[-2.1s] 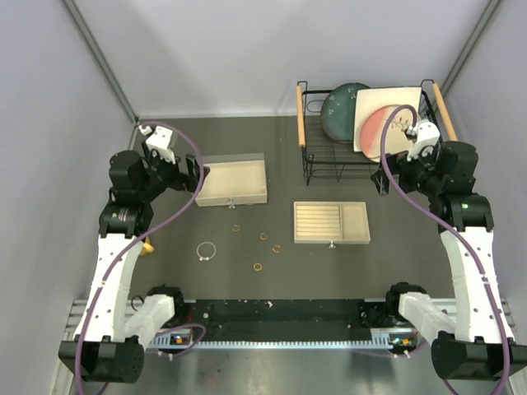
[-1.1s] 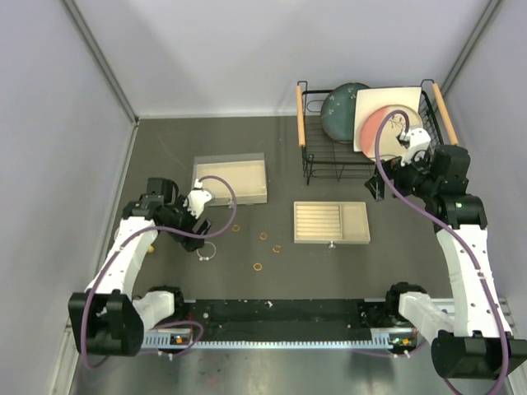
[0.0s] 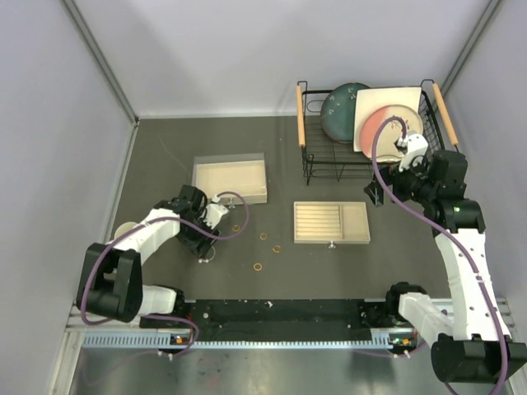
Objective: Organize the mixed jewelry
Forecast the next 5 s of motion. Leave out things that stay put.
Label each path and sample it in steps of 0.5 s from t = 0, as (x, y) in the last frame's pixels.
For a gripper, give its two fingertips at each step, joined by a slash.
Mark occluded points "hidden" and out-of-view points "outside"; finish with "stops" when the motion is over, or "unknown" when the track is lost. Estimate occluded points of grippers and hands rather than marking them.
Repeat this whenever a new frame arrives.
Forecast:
silver bracelet: (206, 253) (206, 254) (223, 240) (251, 217) (287, 202) (307, 188) (310, 187) (318, 187) (330, 190) (344, 202) (354, 217)
robot's left gripper: (191, 245)/(204, 256) (196, 247)/(202, 253) (202, 251)/(202, 251) (240, 211)/(240, 211) (285, 195)/(285, 195) (304, 183)/(304, 183) (306, 180)/(306, 180) (306, 179)/(306, 179) (287, 172)/(304, 185) (275, 180)/(291, 195) (272, 186)/(287, 202)
robot's right gripper: (366, 187)/(394, 177) (366, 189)/(393, 179) (367, 188)/(395, 178) (373, 187)/(403, 179) (350, 199)/(369, 188) (322, 189)/(332, 183) (315, 184)/(320, 181) (316, 185)/(316, 185) (329, 185)/(329, 185) (349, 208)/(349, 208) (357, 218)/(357, 218)

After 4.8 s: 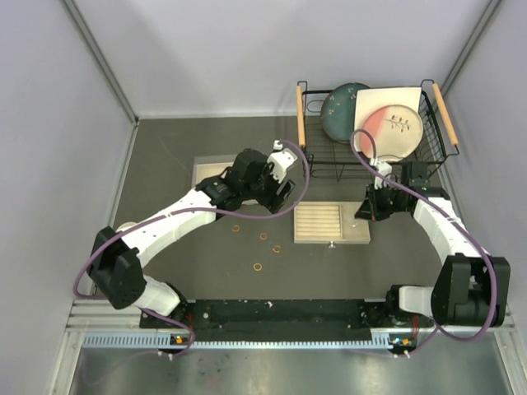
robot's left gripper: (272, 185)/(287, 201) (273, 187)/(287, 203) (273, 187)/(288, 203) (274, 189)/(288, 204) (274, 190)/(288, 205) (273, 190)/(287, 206) (260, 207)/(271, 224) (239, 222)/(246, 237) (234, 223)/(237, 235) (235, 228)/(236, 238) (237, 228)/(237, 234)
robot's right gripper: (356, 216)/(356, 216) (357, 220)/(357, 220) (355, 217)/(355, 217) (354, 218)/(354, 218) (354, 219)/(361, 218) (359, 215)/(369, 214) (352, 207)/(370, 198) (350, 211)/(368, 201) (349, 213)/(366, 204) (348, 218)/(365, 209) (347, 219)/(364, 209)

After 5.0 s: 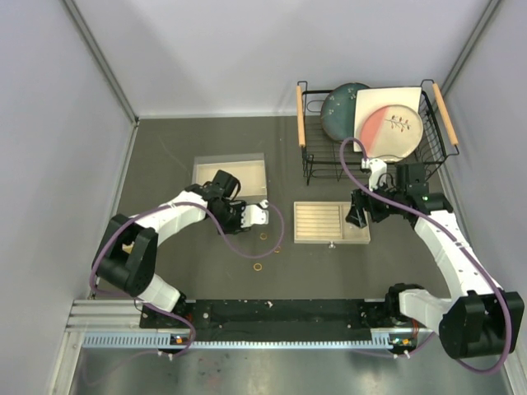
small gold ring: hidden hidden hidden hidden hidden hidden hidden (275, 188) (282, 198) (289, 198) (291, 200)
robot's left gripper: (237, 227)/(237, 234) (237, 230)/(236, 236) (237, 229)/(236, 235) (236, 229)/(236, 235) (236, 233)/(236, 233) (247, 224)/(247, 224) (272, 203)/(272, 203) (274, 193)/(274, 193) (283, 203)/(283, 203) (290, 204)/(290, 204) (292, 206)/(292, 206)
robot's right gripper: (347, 219)/(364, 209) (346, 220)/(362, 210) (345, 220)/(362, 210) (346, 220)/(362, 210) (346, 221)/(362, 211) (343, 214)/(359, 205) (327, 176)/(341, 169) (304, 176)/(314, 168) (299, 179)/(308, 171) (299, 188)/(306, 181) (292, 196)/(298, 190)

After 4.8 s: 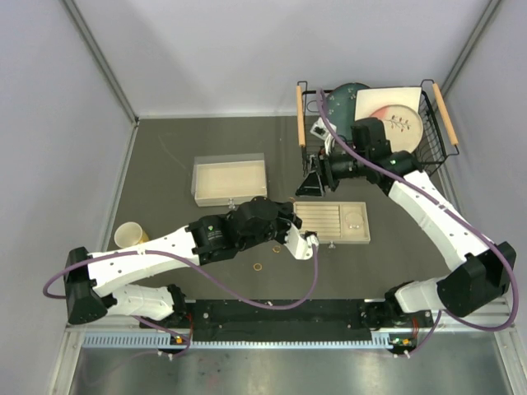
small gold ring: (291, 200) (291, 201) (292, 202) (294, 203) (302, 201) (311, 198) (308, 195) (305, 193) stops
robot's left gripper: (292, 206)/(292, 206) (293, 206)/(293, 206) (293, 208)/(293, 208) (292, 207)/(292, 210) (285, 196)/(283, 212) (286, 191)/(287, 208) (282, 201)/(282, 215) (285, 195)/(286, 204) (294, 188)/(295, 194) (297, 191)/(298, 195) (299, 192)/(299, 196)
robot's right gripper: (294, 193)/(300, 186) (292, 200)/(296, 195) (291, 201)/(293, 199) (291, 201)/(291, 201) (304, 196)/(304, 196) (310, 198)/(310, 198) (306, 183)/(306, 183) (300, 191)/(300, 191) stops

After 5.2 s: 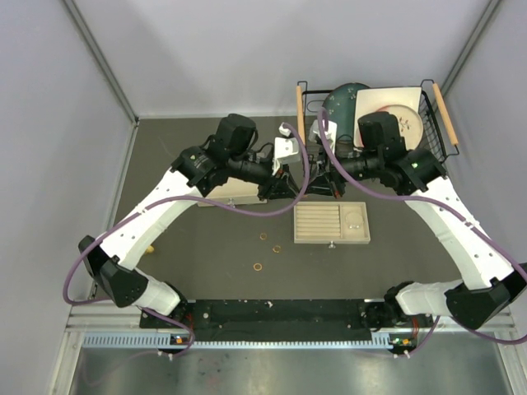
small gold ring: (303, 195) (303, 195) (301, 189) (299, 179) (301, 175) (301, 173) (301, 175) (302, 175) (305, 175) (312, 179) hidden
robot's left gripper: (299, 193)/(300, 196) (300, 195)/(300, 195) (299, 191)/(299, 191) (296, 181)/(296, 181) (299, 177)/(299, 177) (299, 177)/(299, 177) (299, 177)/(299, 177) (299, 179)/(299, 179) (296, 181)/(297, 186) (257, 164)/(260, 170) (233, 163)/(237, 167)
robot's right gripper: (301, 191)/(301, 191) (301, 192)/(301, 192) (303, 192)/(306, 184) (306, 183)/(310, 172) (302, 180)/(305, 172) (302, 179)/(302, 177) (302, 179)/(302, 178) (302, 179)/(302, 179) (305, 178)/(305, 178) (320, 188)/(320, 188) (335, 203)/(335, 203)

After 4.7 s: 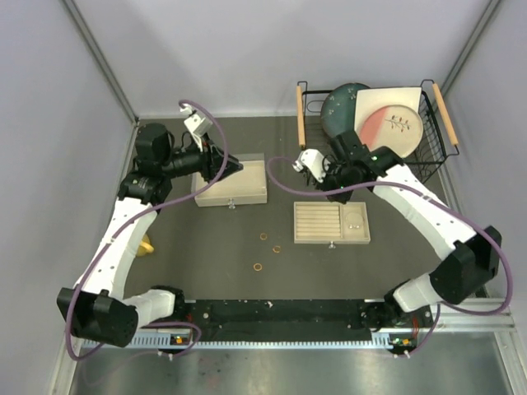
robot's left gripper: (239, 161)/(243, 165) (223, 161)/(227, 165) (220, 164)/(224, 168) (221, 166)/(225, 170) (223, 169)/(226, 173) (224, 171)/(227, 174) (223, 171)/(226, 175) (224, 172)/(226, 175) (224, 173)/(226, 176) (223, 174)/(226, 177) (222, 181)/(225, 184)
robot's right gripper: (330, 198)/(330, 198) (336, 208)/(336, 208) (335, 211)/(335, 211) (333, 212)/(333, 212) (332, 213)/(332, 213) (332, 214)/(332, 214) (333, 214)/(333, 214) (333, 215)/(333, 215) (332, 217)/(332, 217) (332, 218)/(331, 218) (328, 210)/(328, 204)

